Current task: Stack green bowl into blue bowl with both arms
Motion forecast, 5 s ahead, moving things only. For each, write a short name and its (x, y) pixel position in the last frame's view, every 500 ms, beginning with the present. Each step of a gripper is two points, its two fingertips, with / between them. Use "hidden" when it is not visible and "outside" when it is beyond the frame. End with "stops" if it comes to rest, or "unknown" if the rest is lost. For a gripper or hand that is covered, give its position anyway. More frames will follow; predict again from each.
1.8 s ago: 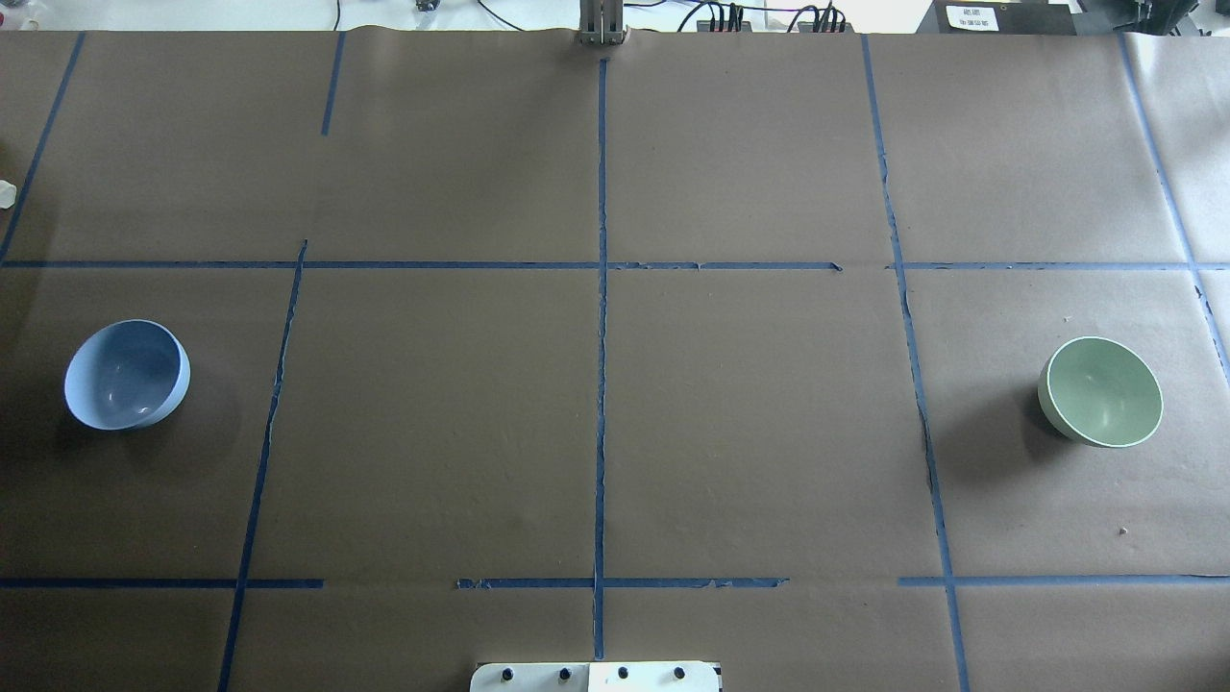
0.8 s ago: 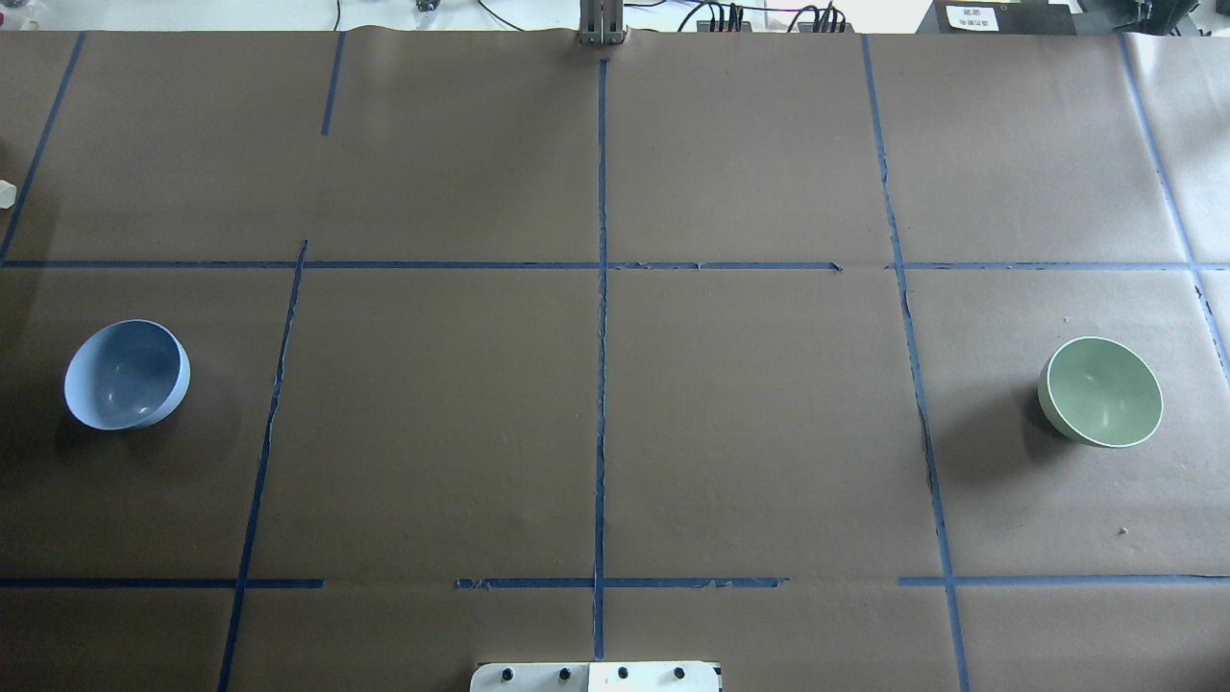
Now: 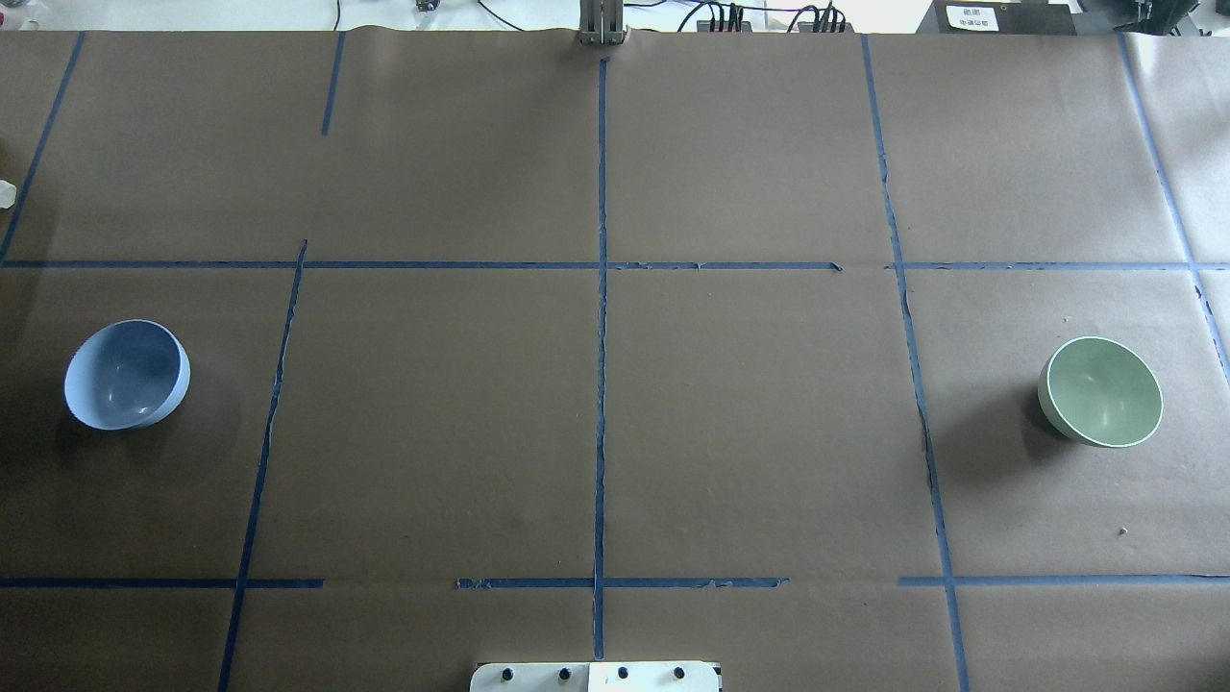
blue bowl: (127, 375) (127, 375) (181, 354) (244, 330) (455, 344) (583, 384) (602, 387) stops
green bowl: (1099, 392) (1099, 392) (1099, 392) (1099, 392) (1099, 392) (1099, 392) (1099, 392) (1099, 392) (1098, 392) (1074, 383) (1051, 375)
robot's left gripper: outside outside/(54, 361) (42, 387)/(91, 384) (130, 359)/(132, 359) (407, 353)/(410, 352) (532, 402)/(536, 402) (549, 402)/(552, 401) (540, 397)/(572, 390) (498, 382)/(569, 366) (493, 376)/(564, 359) (492, 370)/(563, 353)
robot's right gripper: outside outside outside outside (1224, 326)/outside (1218, 319)/outside (1215, 319)/outside (1204, 323)/outside (1122, 335)/(1180, 329) (1098, 387)/(1151, 381) (1096, 388)/(1120, 385)

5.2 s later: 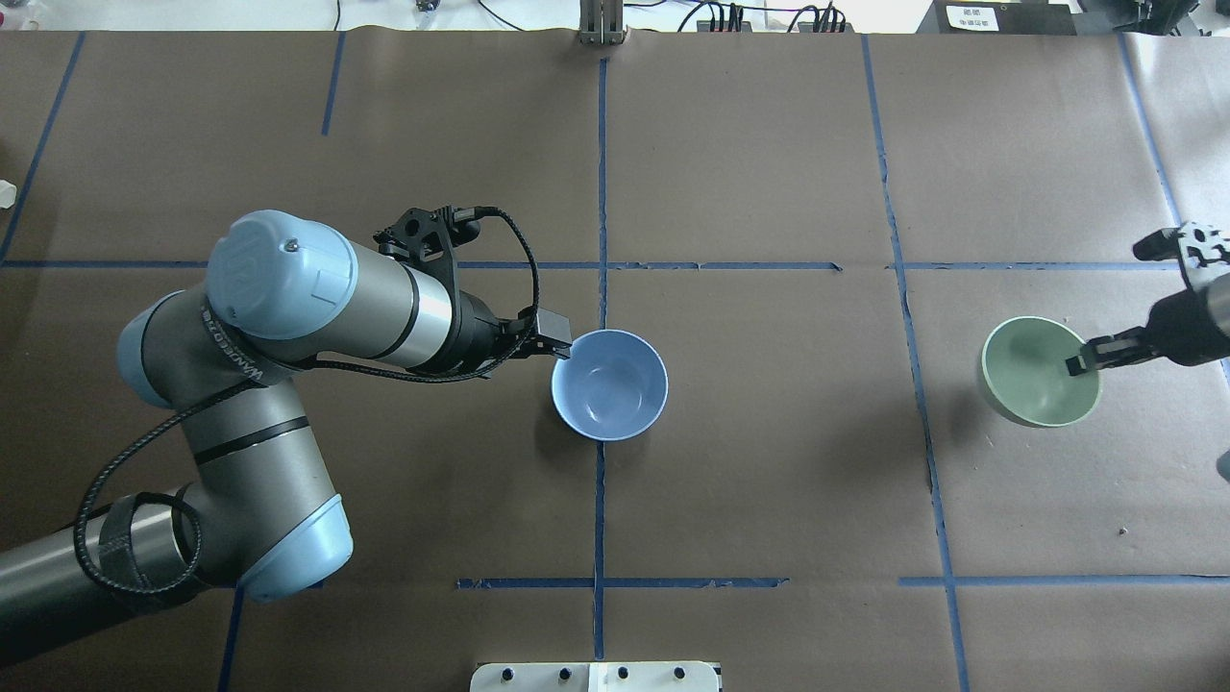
green bowl: (1040, 371) (774, 342) (632, 352) (593, 366) (597, 368) (609, 381) stops
robot's left gripper: (488, 368)/(560, 350) (411, 384)/(484, 365) (372, 382)/(445, 362) (367, 383)/(441, 362) (367, 384)/(440, 363) (367, 384)/(440, 363) (297, 389)/(371, 376) (144, 323)/(218, 337) outside outside outside
robot's right gripper: (1055, 370)/(1061, 369) (805, 346)/(808, 346) (648, 366)/(652, 367) (638, 378)/(642, 379) (642, 374)/(647, 375) (664, 362)/(721, 374) (873, 297)/(941, 312) (1182, 256)/outside outside outside outside

